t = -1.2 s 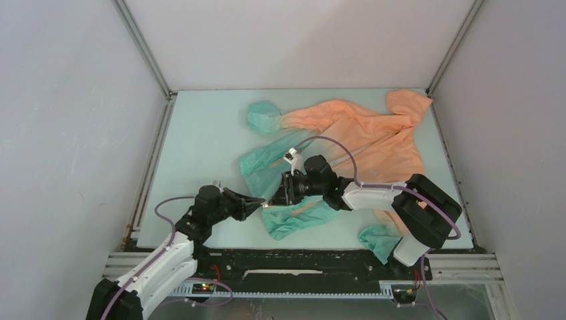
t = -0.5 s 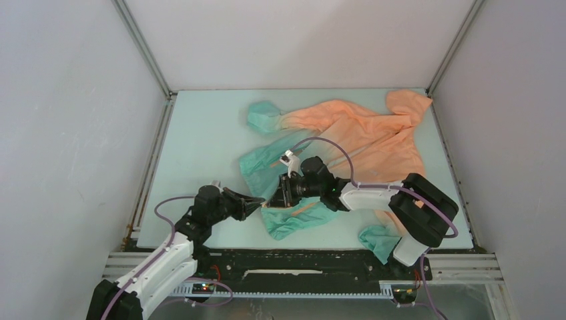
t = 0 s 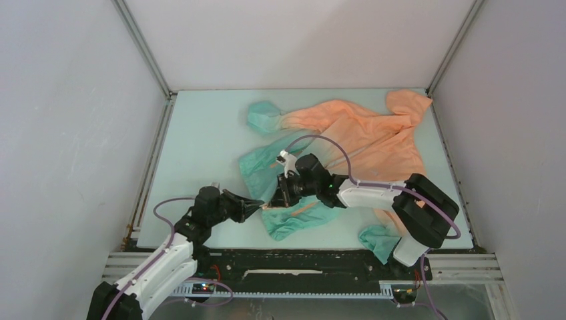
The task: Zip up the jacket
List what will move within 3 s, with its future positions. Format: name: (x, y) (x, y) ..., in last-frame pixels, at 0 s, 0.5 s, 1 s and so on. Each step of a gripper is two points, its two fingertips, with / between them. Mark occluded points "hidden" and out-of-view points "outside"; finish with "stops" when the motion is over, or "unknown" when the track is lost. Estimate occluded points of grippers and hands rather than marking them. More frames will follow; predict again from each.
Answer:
small zipper slider: (270, 206) (283, 202) hidden hidden hidden hidden (394, 134)
robot's left gripper: (262, 202)/(262, 202) (259, 207)/(259, 207) (246, 208)/(246, 208) (241, 209)/(241, 209) (243, 208)/(243, 208) (227, 212)/(241, 195) (196, 160)/(215, 159)
robot's right gripper: (270, 205)/(270, 205) (285, 200)/(285, 200) (305, 183)/(305, 183) (384, 136)/(384, 136) (399, 132)/(399, 132) (377, 123)/(404, 123) (387, 165)/(414, 161)

